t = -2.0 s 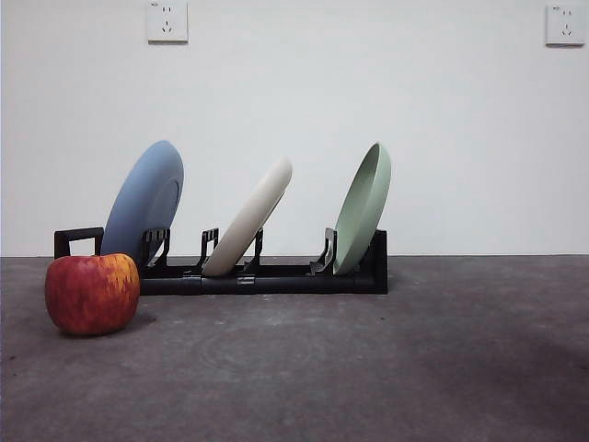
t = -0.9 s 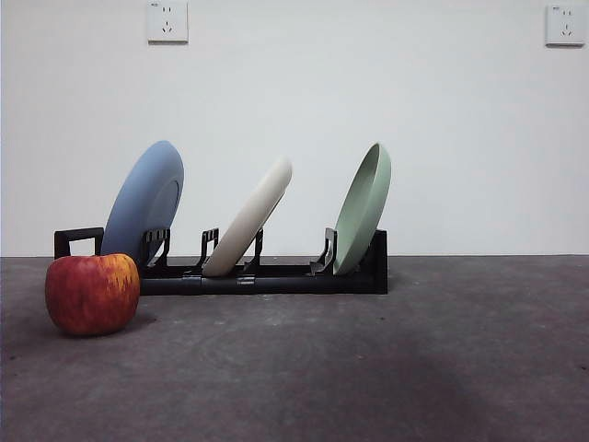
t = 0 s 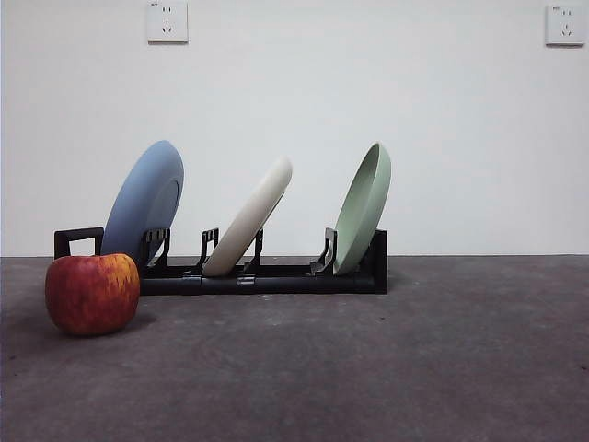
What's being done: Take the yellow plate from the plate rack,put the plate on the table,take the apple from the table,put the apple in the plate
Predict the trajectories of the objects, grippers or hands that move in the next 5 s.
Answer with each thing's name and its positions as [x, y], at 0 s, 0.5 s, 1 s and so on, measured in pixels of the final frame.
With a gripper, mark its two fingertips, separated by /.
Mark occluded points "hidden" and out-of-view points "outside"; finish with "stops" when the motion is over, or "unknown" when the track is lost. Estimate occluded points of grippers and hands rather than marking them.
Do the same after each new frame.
pale yellow plate: [248, 216] [248, 216] [248, 216] [248, 216] [248, 216] [248, 216] [249, 213] [246, 129] [241, 56] [250, 177] [261, 316]
black robot gripper: outside outside outside [222, 46]/[179, 60] [293, 132]/[249, 139] [294, 172]/[268, 173] [285, 184]/[268, 181] [269, 85]/[251, 81] outside [273, 182]/[268, 162] [263, 339]/[261, 316]

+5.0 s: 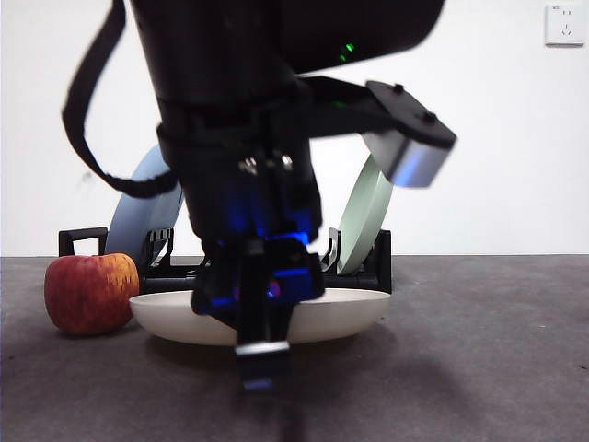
pale yellow plate: [260, 316] [269, 332] [270, 339] stops
red apple: [92, 295] [92, 295] [92, 295] [92, 295] [92, 295] [92, 295] [92, 295] [92, 295] [92, 295] [101, 290] [162, 139]
black robot gripper: [262, 337]/[260, 315] [285, 374]/[279, 348] [352, 279]/[337, 260] [525, 43]/[521, 49] [388, 0]/[424, 59] [202, 55]/[270, 115] [79, 151]/[165, 187] [40, 231]/[137, 248] [40, 295]/[139, 300] [56, 304]/[146, 298] [123, 148]/[202, 154]

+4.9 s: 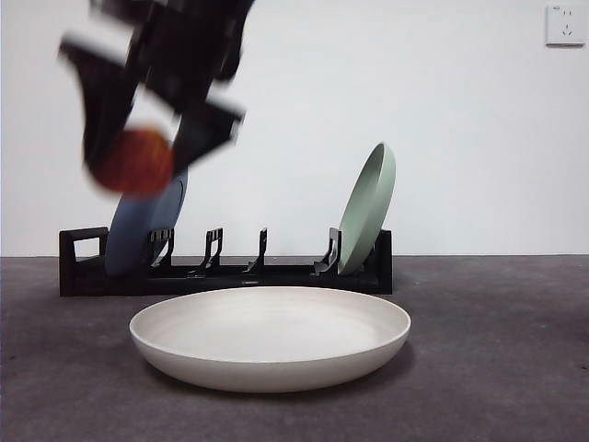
red apple: [131, 161] [280, 59] [292, 202] [307, 275] [308, 305] stops
black robot gripper: [89, 170]/[171, 174] [250, 68]/[321, 80] [256, 214]/[335, 216] [271, 292]/[351, 282] [270, 321]/[353, 310] [259, 293]/[352, 292] [277, 242]/[374, 254] [397, 114]/[467, 137] [520, 0]/[548, 18] outside outside

